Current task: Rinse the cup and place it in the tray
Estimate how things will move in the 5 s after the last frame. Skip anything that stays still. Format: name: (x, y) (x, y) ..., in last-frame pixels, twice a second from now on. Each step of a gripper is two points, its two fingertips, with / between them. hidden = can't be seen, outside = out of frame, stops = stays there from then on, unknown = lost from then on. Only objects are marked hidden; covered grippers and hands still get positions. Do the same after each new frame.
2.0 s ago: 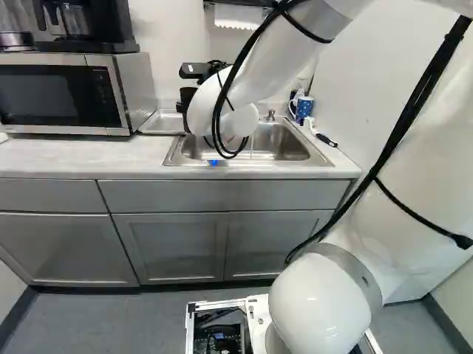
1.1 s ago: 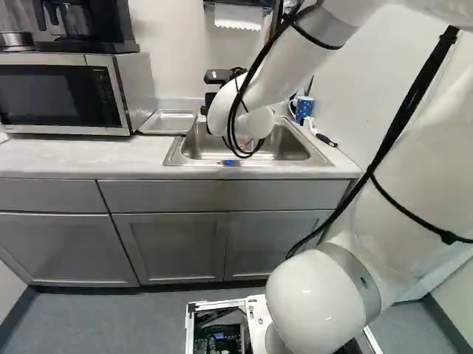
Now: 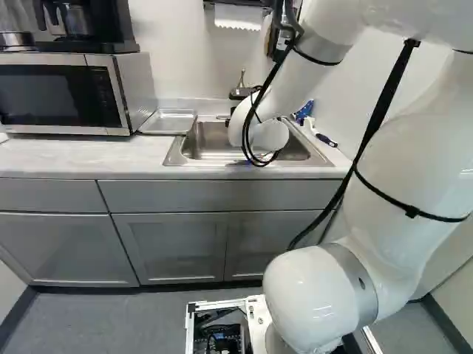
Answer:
black robot gripper: (230, 123)/(249, 123) (239, 124)/(258, 124) (245, 125)/(265, 125) stops

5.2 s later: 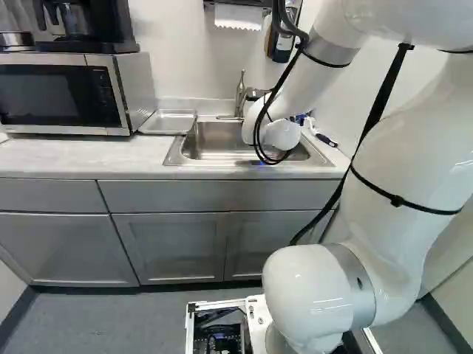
dark blue cup: hidden hidden hidden hidden hidden hidden hidden (240, 127) (229, 123) (219, 117) (214, 114)
black robot gripper: (245, 125)/(265, 125) (245, 125)/(265, 125) (245, 125)/(265, 125) (245, 125)/(265, 125) (245, 125)/(265, 125) (245, 125)/(265, 125) (239, 124)/(258, 124) (231, 123)/(250, 123) (220, 119)/(239, 119) (210, 114)/(230, 114) (205, 110)/(224, 112)

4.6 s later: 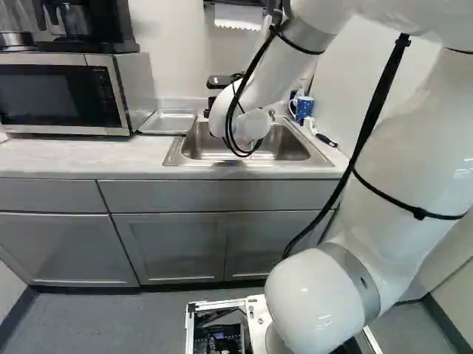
dark blue cup: (217, 116) (213, 114) (209, 112) (207, 112) (205, 111) (204, 109) (203, 108) stops
black robot gripper: (208, 113)/(228, 113) (204, 109)/(223, 111) (200, 106)/(219, 111) (201, 103)/(217, 113) (202, 101)/(215, 115) (203, 99)/(212, 115) (204, 98)/(210, 115) (205, 97)/(207, 115) (207, 97)/(204, 115) stops

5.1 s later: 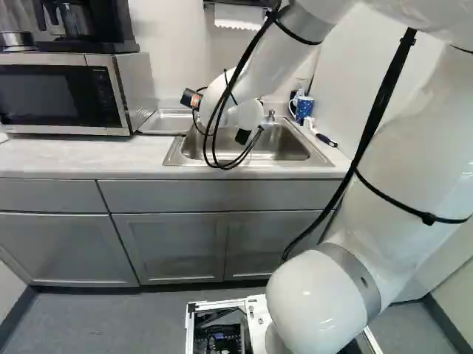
dark blue cup: (201, 105) (201, 105) (201, 107) (202, 108) (202, 109) (205, 111) (207, 112) (208, 112) (208, 111) (207, 110) (199, 103)
black robot gripper: (209, 97)/(202, 115) (207, 97)/(204, 115) (205, 97)/(206, 115) (203, 97)/(208, 115) (202, 98)/(211, 114) (202, 101)/(214, 115) (201, 103)/(217, 113) (199, 105)/(218, 111) (199, 108)/(218, 108) (197, 107)/(216, 107) (189, 99)/(209, 99)

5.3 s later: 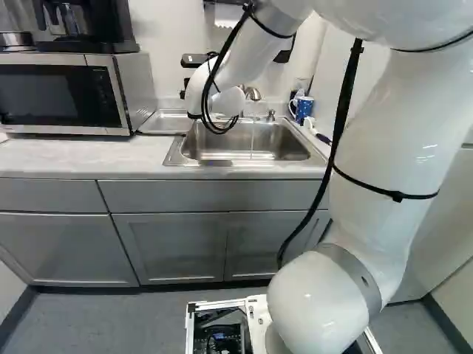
dark blue cup: (194, 99) (186, 101) (179, 103) (171, 105) stops
black robot gripper: (185, 95)/(204, 95) (177, 97)/(196, 97) (170, 100)/(189, 100) (163, 102)/(181, 102) (162, 105)/(180, 105) (159, 102)/(183, 102) (157, 100)/(187, 100) (155, 96)/(188, 96) (155, 89)/(188, 89) (156, 83)/(190, 83) (165, 76)/(199, 76)

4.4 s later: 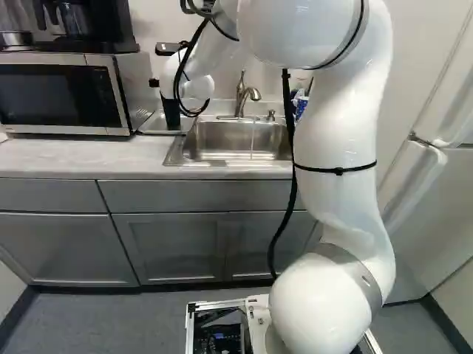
black robot gripper: (154, 84)/(188, 84) (163, 77)/(197, 77) (172, 70)/(205, 70) (181, 63)/(214, 63) (191, 58)/(224, 58) (203, 52)/(236, 52) (214, 55)/(245, 55) (220, 61)/(248, 58) (226, 67)/(251, 61) (233, 69)/(248, 65) (236, 72)/(246, 69)

